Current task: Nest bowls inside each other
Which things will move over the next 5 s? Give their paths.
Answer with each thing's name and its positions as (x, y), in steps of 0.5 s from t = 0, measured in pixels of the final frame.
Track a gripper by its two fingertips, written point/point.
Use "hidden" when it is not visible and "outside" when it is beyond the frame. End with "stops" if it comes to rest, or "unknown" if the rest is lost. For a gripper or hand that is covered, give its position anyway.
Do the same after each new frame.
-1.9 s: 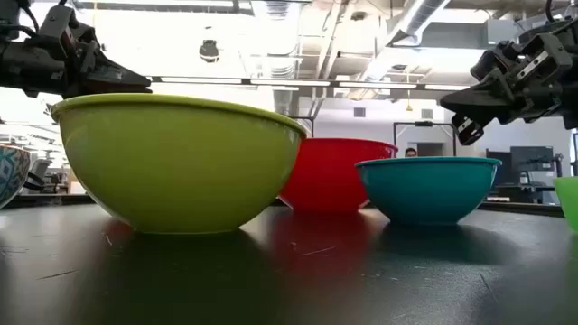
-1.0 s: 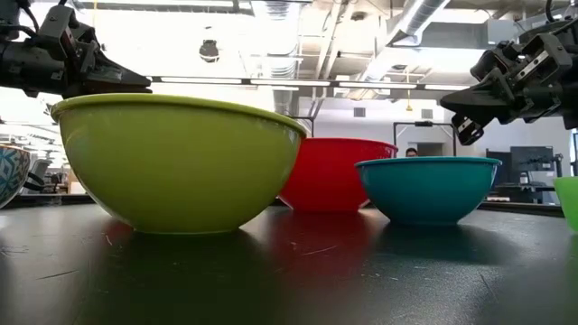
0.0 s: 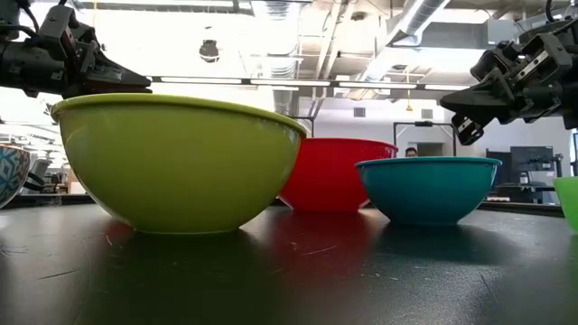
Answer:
orange bowl: hidden hidden hidden hidden hidden hidden hidden hidden hidden (270, 110) (293, 128)
left gripper: (151, 82)/(152, 92) (153, 87)/(152, 93) (152, 78)/(150, 95) (149, 29)/(146, 38) (155, 61)/(150, 70) (153, 78)/(146, 88) (145, 76)/(139, 86) (140, 62)/(131, 72) (134, 47)/(123, 57) (138, 44)/(126, 55) (155, 59)/(144, 71)
right gripper: (439, 100)/(440, 105) (439, 100)/(440, 105) (432, 102)/(433, 107) (397, 15)/(398, 21) (286, 44)/(287, 52) (229, 89)/(235, 98) (221, 119)/(230, 128) (232, 111)/(237, 120) (242, 104)/(243, 111) (257, 105)/(256, 111) (280, 119)/(279, 125)

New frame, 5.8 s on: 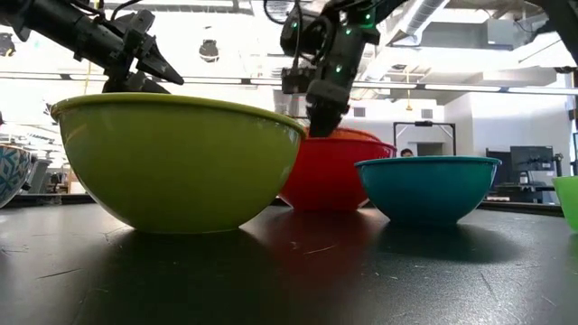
yellow-green bowl: (179, 162) (179, 162) (179, 162) (179, 162) (179, 161) (178, 159) (178, 160) (200, 121) (268, 9) (296, 102) (313, 158)
left gripper: (183, 83)/(173, 96) (184, 83)/(174, 96) (184, 83)/(175, 96) (184, 82)/(176, 97) (182, 80)/(177, 97) (176, 85)/(166, 98) (177, 86)/(167, 100) (179, 89)/(168, 103) (178, 92)/(170, 107) stops
right gripper: (316, 141)/(315, 147) (310, 123)/(311, 131) (304, 105)/(307, 115) (283, 81)/(289, 94) (216, 59)/(228, 80) (215, 132)/(229, 149) (218, 134)/(226, 145) (228, 131)/(233, 138) outside outside (340, 150)/(345, 153)

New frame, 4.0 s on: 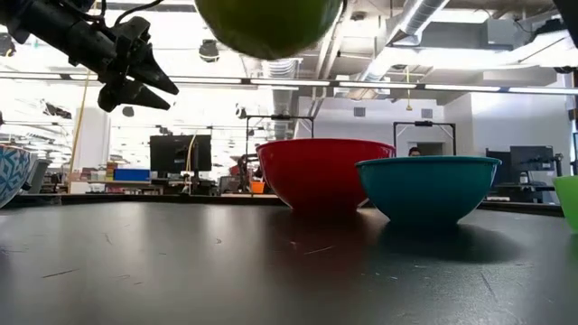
yellow-green bowl: (268, 9) (296, 102) (313, 158) hidden hidden hidden hidden hidden hidden hidden hidden
teal bowl: (428, 190) (428, 190) (428, 190) (428, 190) (428, 190) (428, 190) (429, 187) (430, 183) (432, 179) (432, 180) (431, 185)
right gripper: outside outside (340, 150)/(345, 153) (343, 158)/(350, 161) (345, 159)/(357, 162) (348, 139)/(362, 144) (366, 136)/(379, 140) (393, 149)/(404, 153) (419, 163)/(430, 166) (436, 173)/(445, 176) (445, 180)/(453, 183)

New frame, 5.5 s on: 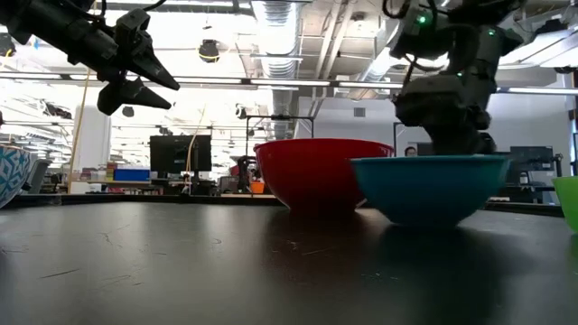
teal bowl: (430, 190) (390, 96) (323, 113) (320, 149) hidden hidden hidden hidden hidden hidden hidden
right gripper: (454, 188)/(461, 190) (406, 86)/(412, 89) (344, 109)/(350, 113) (343, 142)/(349, 145) (346, 151)/(353, 154) (349, 157)/(358, 159) (347, 154)/(359, 156) (343, 149)/(359, 152) (343, 145)/(358, 148) (348, 143)/(356, 144) (350, 147)/(355, 147)

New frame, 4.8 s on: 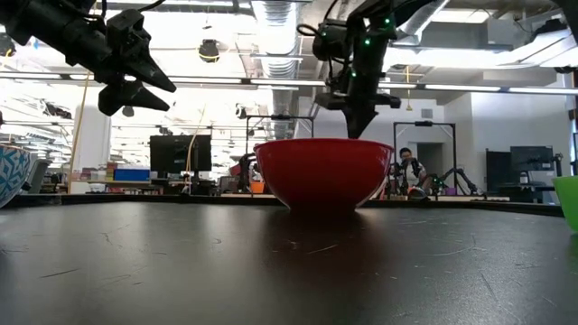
blue and white patterned bowl: (4, 177) (4, 177) (4, 177) (4, 177) (5, 176) (6, 175) (29, 145) (178, 149) (248, 180) (256, 190) (256, 190)
left gripper: (176, 90)/(169, 109) (173, 91)/(168, 111) (164, 87)/(156, 109) (129, 92)/(101, 113) (79, 125)/(56, 140) (28, 159)/(11, 168) (51, 125)/(33, 131) (178, 136)/(167, 140) (242, 168)/(233, 170) (252, 169)/(242, 171) (247, 127)/(239, 133)
right gripper: (350, 142)/(355, 142) (348, 143)/(352, 144) (323, 90)/(326, 93) (264, 12)/(265, 19) (263, 13)/(265, 22) (262, 14)/(265, 24) outside outside outside outside outside

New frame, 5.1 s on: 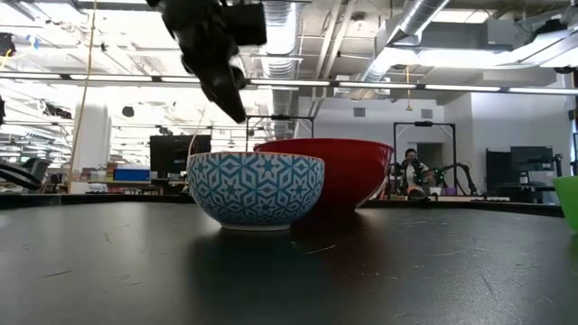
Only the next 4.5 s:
blue and white patterned bowl: (256, 190) (256, 190) (256, 190) (257, 184) (269, 131) (281, 78) (303, 89) (321, 120) hidden hidden
left gripper: (246, 117)/(238, 124) (214, 129)/(206, 134) (182, 141)/(174, 145) (165, 148)/(157, 152) (168, 146)/(161, 150) (172, 144)/(166, 149) stops
right gripper: outside outside outside (282, 175)/(294, 178) (293, 123)/(303, 128) (304, 72)/(312, 77) (325, 86)/(331, 90) (337, 136)/(342, 139) (333, 163)/(339, 165) (332, 163)/(340, 166)

